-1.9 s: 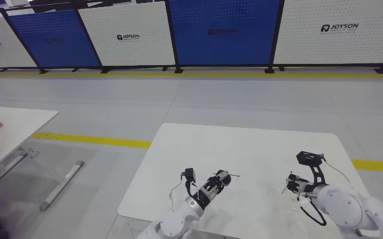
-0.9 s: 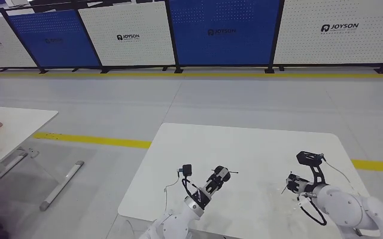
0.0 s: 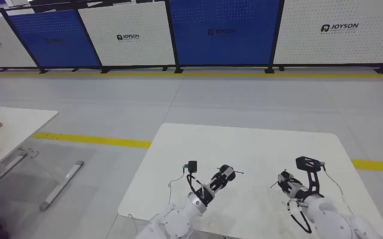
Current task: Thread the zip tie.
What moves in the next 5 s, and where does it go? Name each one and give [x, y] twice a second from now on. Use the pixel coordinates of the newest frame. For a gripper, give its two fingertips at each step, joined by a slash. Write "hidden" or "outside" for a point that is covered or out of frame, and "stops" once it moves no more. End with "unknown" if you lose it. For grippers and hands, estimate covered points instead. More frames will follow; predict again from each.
black zip tie: [279, 179] [279, 179] [279, 179] [279, 173] [277, 174] [279, 172] [276, 174] [276, 177] [273, 179] [267, 180] [262, 180]
robot's right gripper: [278, 176]/[278, 176] [278, 176]/[278, 176] [278, 176]/[278, 176] [276, 170]/[276, 170] [275, 170]/[275, 170] [277, 169]/[277, 169] [276, 171]/[276, 171] [273, 176]/[273, 176] [271, 176]/[271, 176] [267, 175]/[267, 175] [263, 176]/[263, 176]

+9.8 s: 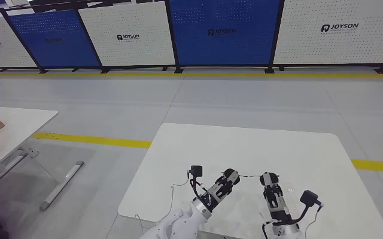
black zip tie: [264, 176] [263, 176] [265, 176] [267, 176] [262, 177] [260, 178] [258, 177] [255, 177] stops
robot's right gripper: [264, 172]/[264, 172] [263, 172]/[264, 172] [263, 171]/[263, 171] [268, 172]/[268, 172] [261, 172]/[261, 172] [260, 174]/[260, 174] [257, 173]/[257, 173] [256, 173]/[256, 173] [253, 173]/[253, 173] stops

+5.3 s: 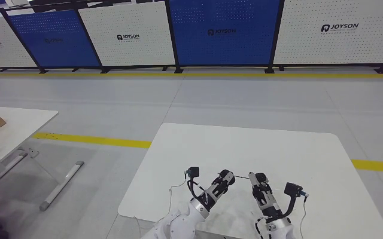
robot's left gripper: [233, 171]/[233, 171] [232, 169]/[232, 169] [232, 170]/[232, 170] [232, 171]/[232, 171] [235, 174]/[236, 174] [234, 175]/[240, 176] [239, 176]/[239, 176] [238, 176]/[239, 176] [238, 175]/[239, 175] [242, 178]/[242, 178] [239, 175]/[239, 175]
robot's right gripper: [249, 173]/[255, 174] [248, 175]/[254, 176] [248, 176]/[252, 176] [250, 176]/[250, 176] [249, 176]/[249, 176] [249, 176]/[249, 176] [248, 176]/[248, 176] [248, 177]/[248, 177] [248, 177]/[248, 177] [246, 177]/[246, 177] [244, 178]/[253, 177]

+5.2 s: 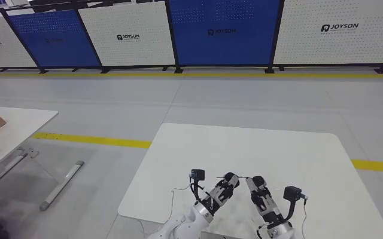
black zip tie: [249, 178] [250, 178] [250, 178] [251, 179] [251, 178] [248, 176] [244, 172] [244, 172] [246, 173] [249, 174] [251, 175]
robot's left gripper: [237, 174]/[238, 174] [239, 176]/[239, 176] [241, 178]/[241, 178] [235, 176]/[244, 179] [238, 176]/[238, 176] [236, 174]/[236, 174] [234, 171]/[234, 171] [231, 169]/[231, 169] [236, 171]/[236, 171] [237, 172]/[238, 172] [240, 174]/[240, 174]
robot's right gripper: [245, 178]/[254, 177] [250, 177]/[250, 177] [248, 178]/[249, 178] [250, 177]/[250, 177] [252, 177]/[252, 177] [248, 178]/[253, 177] [248, 186]/[267, 184] [246, 187]/[270, 180] [243, 186]/[270, 179] [240, 185]/[267, 178] [241, 181]/[250, 178]

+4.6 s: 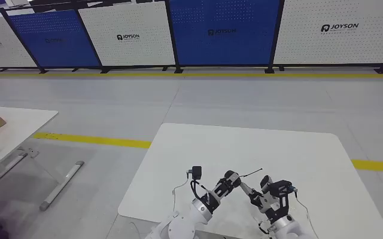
black zip tie: [234, 177] [236, 179] [237, 180] stops
black zip tie: [249, 174] [251, 176] [253, 177] [254, 179] [256, 179] [258, 179] [258, 180] [252, 181] [249, 181] [247, 181] [245, 181]
robot's left gripper: [238, 172]/[238, 172] [240, 174]/[240, 174] [242, 176]/[242, 176] [243, 177]/[243, 177] [244, 177]/[244, 177] [243, 176]/[243, 176] [243, 177]/[243, 177] [244, 178]/[244, 178] [243, 177]/[243, 177] [245, 176]/[245, 176] [247, 176]/[247, 176]
robot's right gripper: [239, 185]/[264, 178] [240, 182]/[250, 178] [240, 181]/[248, 178] [245, 180]/[245, 180] [244, 180]/[244, 180] [241, 182]/[250, 178] [243, 181]/[251, 178] [247, 179]/[247, 179] [245, 180]/[245, 180] stops

